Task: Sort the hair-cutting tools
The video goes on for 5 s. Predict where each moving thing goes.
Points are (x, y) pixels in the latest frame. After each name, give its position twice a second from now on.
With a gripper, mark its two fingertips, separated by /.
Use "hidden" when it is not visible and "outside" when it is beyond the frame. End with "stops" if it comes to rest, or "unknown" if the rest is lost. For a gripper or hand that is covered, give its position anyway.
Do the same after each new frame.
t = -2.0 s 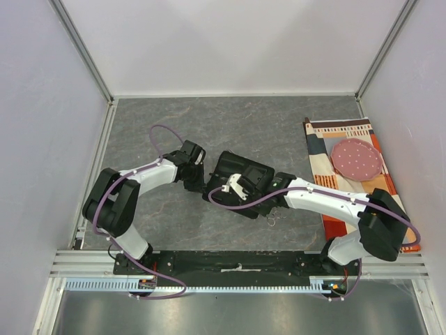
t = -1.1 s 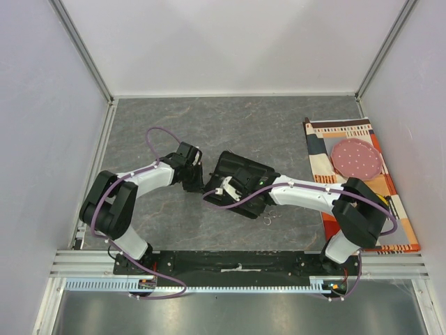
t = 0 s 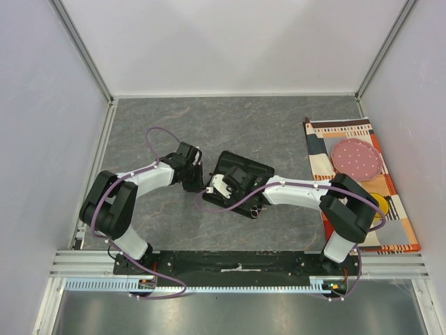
silver scissors: (245, 207) (245, 207) (242, 205) (239, 204) (238, 203) (238, 203) stops
robot's right gripper: (242, 205)/(243, 203) (242, 207)/(243, 205) (240, 207)/(240, 206) (235, 204)/(235, 203) (231, 200)/(234, 194) (242, 198)/(246, 190) (248, 204)/(252, 197) (248, 208)/(251, 201) (248, 208)/(250, 204) (243, 206)/(244, 203) (238, 206)/(240, 201)

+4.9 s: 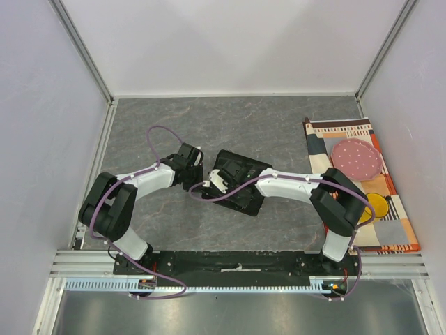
black zip case: (237, 183) (237, 184) (242, 191) (249, 204) (250, 207) (250, 207) (250, 207) (250, 207) (250, 207) (250, 207) (254, 209)
silver scissors: (236, 200) (236, 200) (247, 207) (261, 217) (264, 220) (264, 220) (264, 220) (264, 220) (264, 220) (264, 220) (270, 221)
silver scissors: hidden hidden (242, 162) (242, 162) (242, 162) (242, 162) (242, 162) (241, 161) (243, 159) (254, 146) (259, 153)
robot's left gripper: (205, 191)/(205, 191) (205, 193)/(205, 193) (214, 211)/(214, 211) (234, 233)/(240, 234) (213, 175)/(230, 174) (191, 181)/(212, 177) (190, 181)/(211, 176) (191, 181)/(212, 177) (198, 184)/(218, 181) (211, 184)/(229, 183) (227, 189)/(233, 189)
robot's right gripper: (238, 206)/(240, 202) (241, 183)/(250, 173) (247, 193)/(259, 186) (252, 178)/(267, 174) (243, 155)/(257, 151) (235, 163)/(245, 157) (236, 162)/(242, 158) (239, 160)/(239, 160) (242, 156)/(242, 156) (251, 131)/(251, 131) (258, 146)/(258, 146)

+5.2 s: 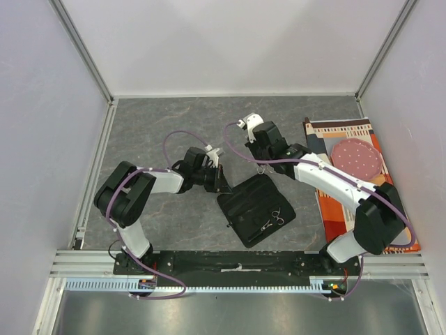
black zip case: (256, 211) (246, 203) (228, 182) (222, 169) (220, 171) (219, 172) (217, 171) stops
silver scissors: (272, 221) (265, 207) (248, 177) (239, 162) (238, 163) hidden hidden hidden hidden hidden hidden
silver scissors: (259, 160) (258, 167) (258, 179) (256, 191) (250, 201) (244, 201) (239, 192) (233, 184) (230, 177) (229, 175) (229, 173)
robot's left gripper: (232, 192)/(233, 192) (221, 196)/(221, 196) (198, 179)/(198, 179) (198, 180)/(198, 180) (199, 183)/(199, 183) stops
robot's right gripper: (257, 152)/(257, 152) (255, 155)/(255, 155) (254, 166)/(254, 166) (258, 193)/(258, 193) (250, 202)/(250, 202) (242, 196)/(242, 196) (239, 187)/(239, 187) (233, 180)/(233, 180) (229, 174)/(229, 174) (229, 172)/(229, 172) (224, 169)/(230, 167)

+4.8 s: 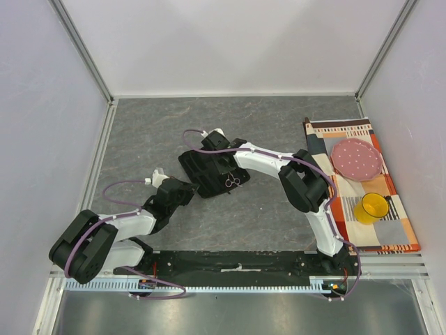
black zip case: (214, 170) (215, 171) (215, 171) (215, 171) (215, 171) (215, 171) (214, 171) (215, 172) (216, 174) (231, 191) (238, 198)
silver scissors: hidden hidden hidden hidden hidden hidden hidden hidden (224, 162) (246, 182) (254, 190)
silver scissors: (229, 173) (229, 174) (229, 174) (228, 175) (227, 176) (226, 174) (225, 171) (225, 171) (226, 174) (242, 193) (249, 201)
robot's left gripper: (198, 186)/(198, 186) (199, 187)/(199, 187) (199, 187)/(199, 187) (199, 187)/(199, 187) (199, 187)/(199, 187) (199, 188)/(199, 187) (199, 188)/(199, 188) (200, 189)/(200, 189) (203, 194)/(203, 194) (212, 209)/(212, 209) (211, 211)/(214, 210)
robot's right gripper: (225, 169)/(228, 168) (227, 167)/(237, 162) (233, 179)/(241, 176) (230, 180)/(238, 178) (229, 182)/(237, 180) (230, 181)/(235, 179) (228, 174)/(233, 173) (223, 170)/(228, 168) (229, 177)/(241, 172) (255, 184)/(272, 179) (266, 187)/(282, 185)

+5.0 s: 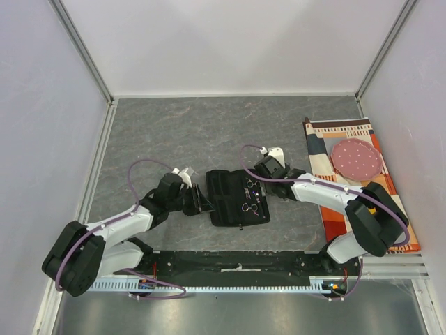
black zip case: (238, 198) (238, 198) (238, 198) (238, 198) (237, 197) (230, 197) (228, 199) stops
silver scissors: (254, 190) (254, 190) (254, 190) (254, 190) (253, 191) (242, 192) hidden hidden hidden hidden (236, 195)
silver scissors: (249, 201) (249, 201) (249, 201) (249, 201) (247, 202) (237, 203) (230, 205) stops
robot's left gripper: (211, 209)/(215, 208) (200, 198)/(209, 196) (202, 198)/(212, 195) (218, 196)/(221, 195) (220, 190)/(220, 190) (212, 190)/(212, 190) stops
robot's right gripper: (266, 188)/(283, 186) (267, 191)/(283, 189) (267, 191)/(284, 189) (266, 196)/(282, 194) (255, 202)/(266, 198) (237, 208)/(237, 208) (221, 213)/(221, 213) (218, 217)/(218, 217) (220, 222)/(220, 222) (218, 230)/(218, 230) (226, 231)/(226, 231)

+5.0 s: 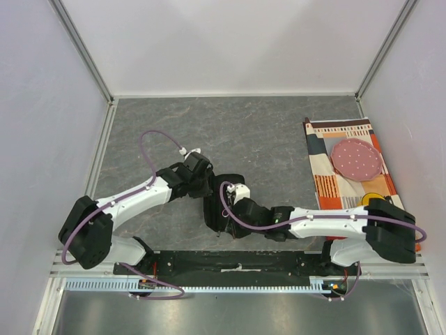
robot's left gripper: (209, 192)/(210, 192) (210, 192)/(211, 191) (210, 191)/(211, 191) (210, 190)/(211, 190) (209, 187)/(218, 186) (208, 186)/(229, 183) (212, 188)/(228, 185) (219, 187)/(224, 186) (218, 192)/(221, 191) (219, 192)/(222, 191) (219, 195)/(221, 195)
robot's right gripper: (226, 230)/(226, 230) (246, 198)/(252, 197) (250, 199)/(250, 199) (244, 198)/(244, 198) (240, 198)/(240, 198) (239, 199)/(239, 199) stops

